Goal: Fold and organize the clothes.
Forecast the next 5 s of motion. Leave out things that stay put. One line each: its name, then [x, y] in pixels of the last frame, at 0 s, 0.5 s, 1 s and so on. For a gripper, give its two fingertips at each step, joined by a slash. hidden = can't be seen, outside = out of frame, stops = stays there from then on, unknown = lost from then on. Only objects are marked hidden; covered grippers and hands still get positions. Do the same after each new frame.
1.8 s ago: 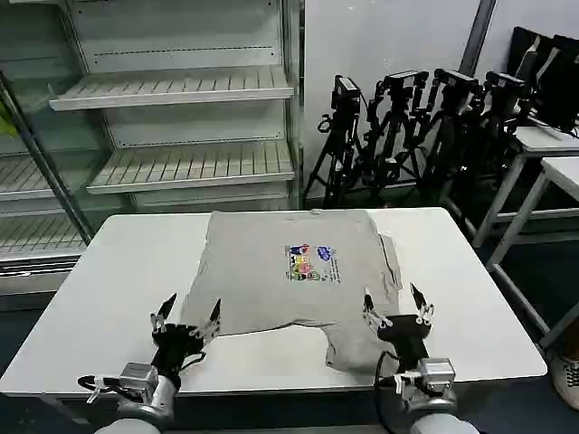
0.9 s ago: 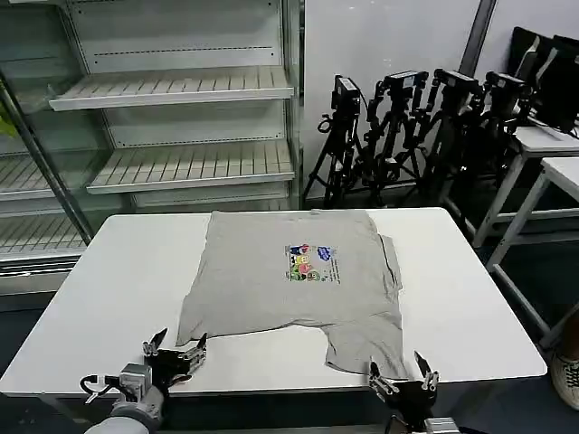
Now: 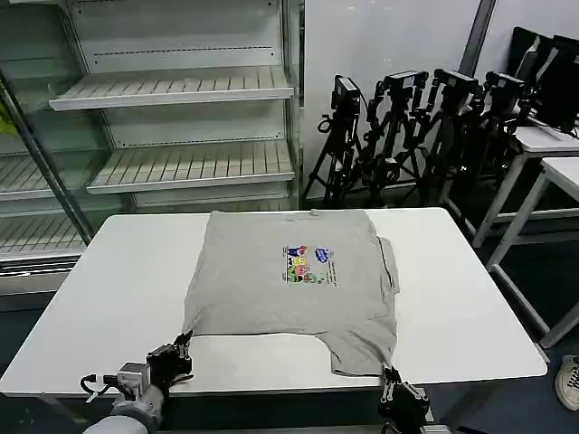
grey printed T-shirt: [295, 283] [293, 291] [295, 279] [295, 271] [295, 268] [295, 266] [294, 266] [294, 267] [293, 267] [297, 283] [300, 299]
robot's left gripper: [189, 328]/[190, 328] [180, 328]/[181, 328] [179, 316]/[180, 316] [188, 297]/[189, 297] [194, 282]/[195, 282] [182, 271]/[211, 280] [178, 274]/[209, 282] [190, 294]/[196, 295] [195, 297]/[196, 297] [196, 303]/[197, 303] [190, 331]/[191, 331]
robot's right gripper: [387, 359]/[387, 359] [400, 353]/[400, 353] [405, 315]/[405, 315] [393, 281]/[393, 281] [382, 269]/[382, 269] [355, 261]/[384, 254] [360, 261]/[390, 254] [362, 285]/[391, 280] [372, 299]/[372, 299] [376, 308]/[376, 308] [390, 332]/[390, 332]

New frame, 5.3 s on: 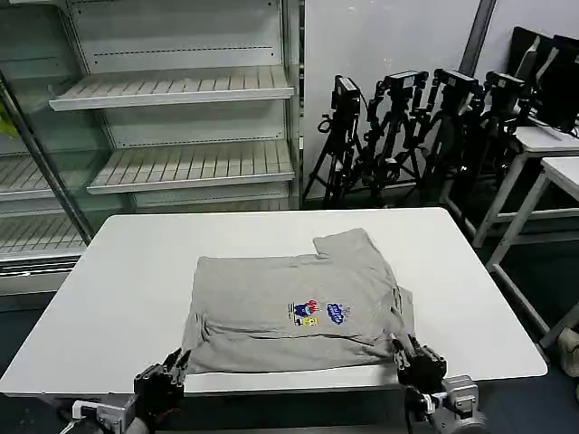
grey printed T-shirt: [302, 309] [302, 310] [302, 310] [302, 310] [302, 310] [299, 307] [295, 303] [292, 299] [291, 295] [291, 310] [290, 317]
robot's left gripper: [168, 344]/[203, 349] [144, 317]/[183, 322] [159, 270]/[193, 273] [183, 254]/[213, 256] [196, 253]/[224, 254] [210, 254]/[211, 254] [207, 256]/[207, 256] [201, 250]/[202, 250] [199, 244]/[200, 244] [197, 269]/[198, 269] [182, 297]/[213, 302]
robot's right gripper: [382, 334]/[417, 327] [393, 291]/[429, 285] [371, 245]/[402, 241] [359, 224]/[387, 220] [353, 223]/[379, 221] [362, 234]/[362, 234] [357, 238]/[357, 238] [354, 219]/[354, 219] [362, 209]/[362, 209] [373, 237]/[373, 237] [357, 280]/[386, 274]

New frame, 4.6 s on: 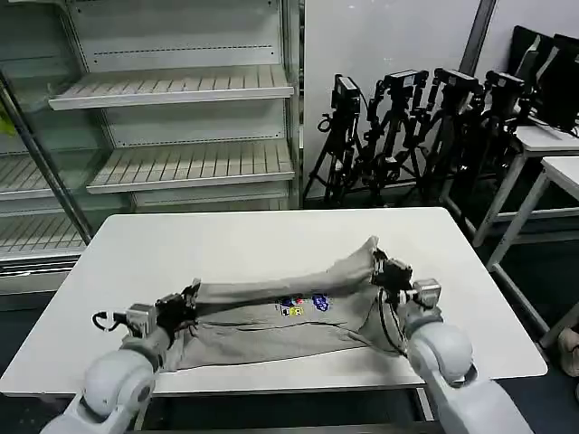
grey printed T-shirt: [290, 314] [290, 318] [290, 321] [291, 321] [294, 320] [267, 319] [239, 317] [230, 316] [249, 316] [268, 316] [268, 316]
robot's left gripper: [197, 276]/[197, 276] [181, 299]/[212, 304] [168, 301]/[201, 300] [193, 310]/[194, 310] [199, 312]/[199, 312] [187, 307]/[188, 307] [123, 293]/[123, 293] [159, 277]/[160, 276] [244, 275]/[244, 274] [276, 293]/[295, 277] [268, 282]/[289, 269]
robot's right gripper: [373, 247]/[373, 247] [359, 281]/[389, 276] [371, 289]/[403, 284] [380, 297]/[413, 293] [382, 301]/[415, 297] [384, 302]/[418, 298] [381, 301]/[414, 299] [385, 306]/[419, 304] [392, 314]/[426, 312] [390, 316]/[424, 314] [386, 316]/[419, 314]

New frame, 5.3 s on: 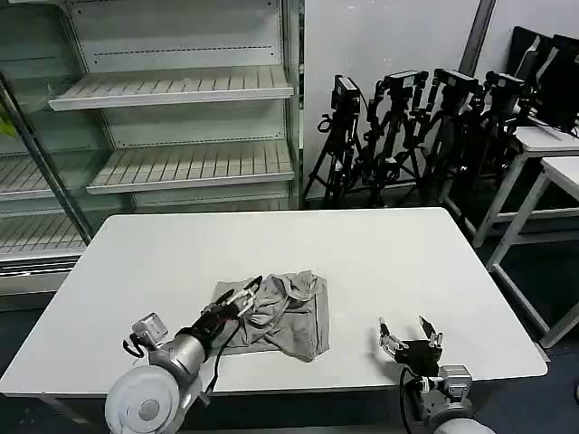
robot's left gripper: [240, 283]/[263, 270] [207, 293]/[232, 285] [215, 300]/[241, 294] [240, 294]/[268, 292] [266, 298]/[275, 299] [284, 307]/[286, 307] [308, 320]/[310, 320] [262, 304]/[298, 311] [258, 309]/[293, 320] [282, 319]/[283, 320] [289, 327]/[290, 328]
robot's right gripper: [383, 316]/[417, 313] [388, 316]/[422, 314] [392, 316]/[426, 314] [394, 319]/[428, 317] [397, 318]/[431, 317] [400, 320]/[435, 318] stops

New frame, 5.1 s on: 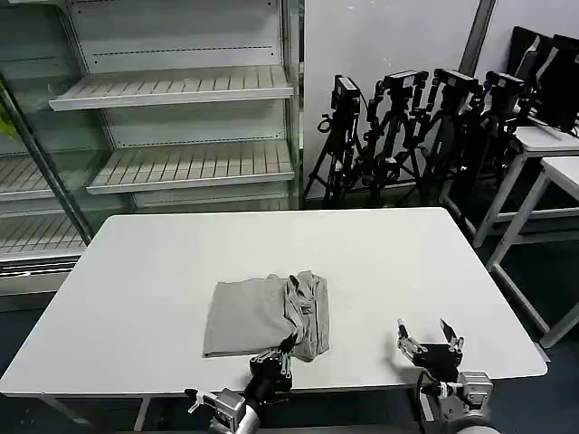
grey printed T-shirt: [268, 316] [268, 316] [268, 316] [268, 316] [268, 316] [269, 316] [273, 316] [255, 316] [163, 297] [162, 286] [221, 288]
robot's left gripper: [292, 330]/[293, 330] [251, 309]/[285, 319] [173, 304]/[205, 304] [193, 313]/[217, 305] [213, 307]/[232, 296] [234, 299]/[234, 299] [237, 299]/[237, 298] [228, 296]/[228, 296] [135, 279]/[135, 279] [158, 264]/[159, 264] [268, 285]/[291, 288]
robot's right gripper: [403, 318]/[438, 317] [398, 316]/[433, 315] [390, 316]/[424, 315] [393, 320]/[427, 318] [401, 321]/[436, 319] [405, 322]/[440, 321] [405, 323]/[441, 322] [400, 320]/[436, 319] [386, 313]/[421, 310] [381, 310]/[416, 306] [388, 317]/[424, 313]

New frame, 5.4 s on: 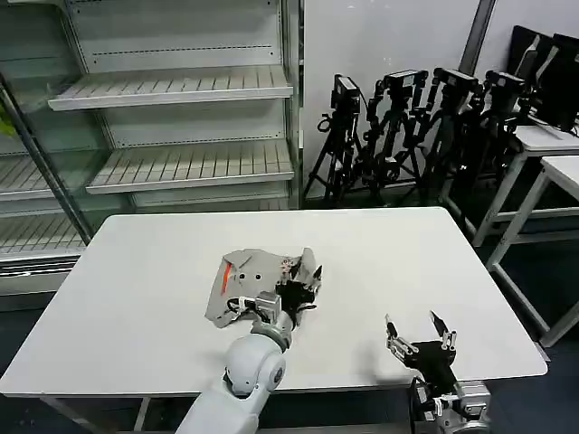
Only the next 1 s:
robot's left gripper: [292, 268]/[321, 273] [271, 244]/[304, 248] [205, 269]/[244, 271]
robot's right gripper: [388, 316]/[425, 312] [391, 301]/[428, 297] [383, 294]/[421, 290]

